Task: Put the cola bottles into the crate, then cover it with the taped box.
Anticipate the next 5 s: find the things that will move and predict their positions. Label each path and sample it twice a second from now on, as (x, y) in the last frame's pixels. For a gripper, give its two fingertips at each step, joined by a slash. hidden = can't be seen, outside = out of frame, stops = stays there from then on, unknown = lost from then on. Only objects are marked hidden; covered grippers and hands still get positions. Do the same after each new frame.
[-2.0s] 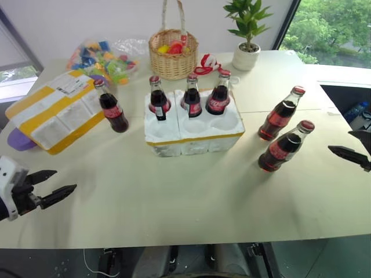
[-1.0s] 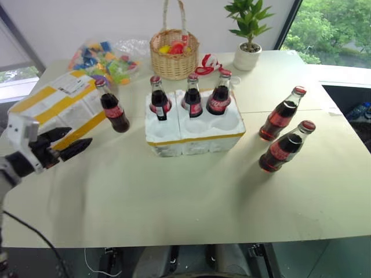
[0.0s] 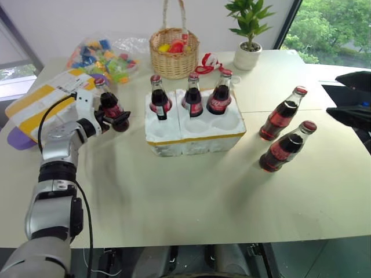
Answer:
glass cola bottle: (111, 107) (100, 91) (95, 68) (154, 90) (162, 108) (162, 121) stops
glass cola bottle: (285, 147) (285, 147) (285, 147) (285, 147) (285, 147) (285, 147) (285, 147) (285, 147) (285, 147) (276, 137) (232, 94)
left gripper: (112, 104)/(130, 113) (107, 92)/(123, 106) (108, 76)/(123, 91) (161, 94)/(172, 109) (167, 112)/(176, 129) (154, 109)/(163, 131) (133, 126)/(137, 152) (152, 145)/(155, 174) (158, 146)/(161, 175) (160, 143)/(163, 171) (160, 134)/(165, 162)
right gripper: (326, 110)/(335, 79) (319, 115)/(329, 87) (312, 118)/(323, 93) (293, 126)/(307, 105) (297, 129)/(313, 109) (301, 141)/(323, 125) (293, 158)/(317, 148) (277, 154)/(299, 146) (266, 148)/(287, 140) (255, 138)/(274, 130) (209, 101)/(229, 93)

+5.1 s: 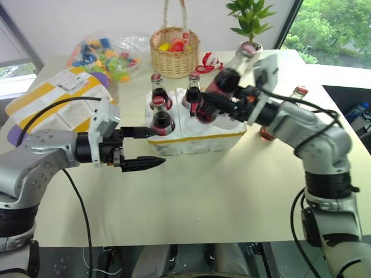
glass cola bottle: (224, 85) (208, 104) (199, 115) stops
glass cola bottle: (281, 115) (281, 115) (281, 115) (281, 115) (281, 115) (282, 114) (287, 104) (291, 70) (239, 96) (220, 110) (222, 117)
left gripper: (159, 133)/(166, 160) (157, 128)/(166, 156) (158, 126)/(167, 154) (164, 125)/(172, 153) (165, 126)/(172, 153) (165, 125)/(172, 153) (164, 125)/(171, 153) (164, 124)/(171, 152) (164, 122)/(172, 150) (156, 121)/(165, 148) (104, 123)/(118, 144)
right gripper: (200, 94)/(220, 86) (205, 110)/(225, 102) (219, 120)/(238, 111) (275, 136)/(300, 133) (271, 124)/(296, 119) (270, 117)/(292, 112) (270, 102)/(289, 97) (268, 71)/(290, 65) (221, 98)/(240, 92) (210, 111)/(227, 100) (238, 92)/(256, 80)

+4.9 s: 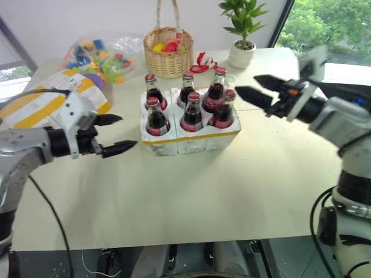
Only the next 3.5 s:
white foam box with yellow tape: (59, 111) (59, 111) (59, 111) (75, 80) (91, 48) (122, 19) (154, 49) (187, 80)
left gripper: (123, 118)/(137, 142) (30, 145)/(42, 153) (24, 132)/(34, 149) (34, 104)/(42, 118) (43, 76)/(50, 87) (65, 47)/(71, 56) (94, 64)/(99, 72) (124, 81)/(127, 89)
right gripper: (235, 87)/(253, 77) (250, 111)/(265, 93) (257, 108)/(274, 90) (268, 116)/(285, 99) (278, 124)/(297, 108) (285, 130)/(305, 115) (288, 127)/(308, 114) (290, 124)/(312, 113)

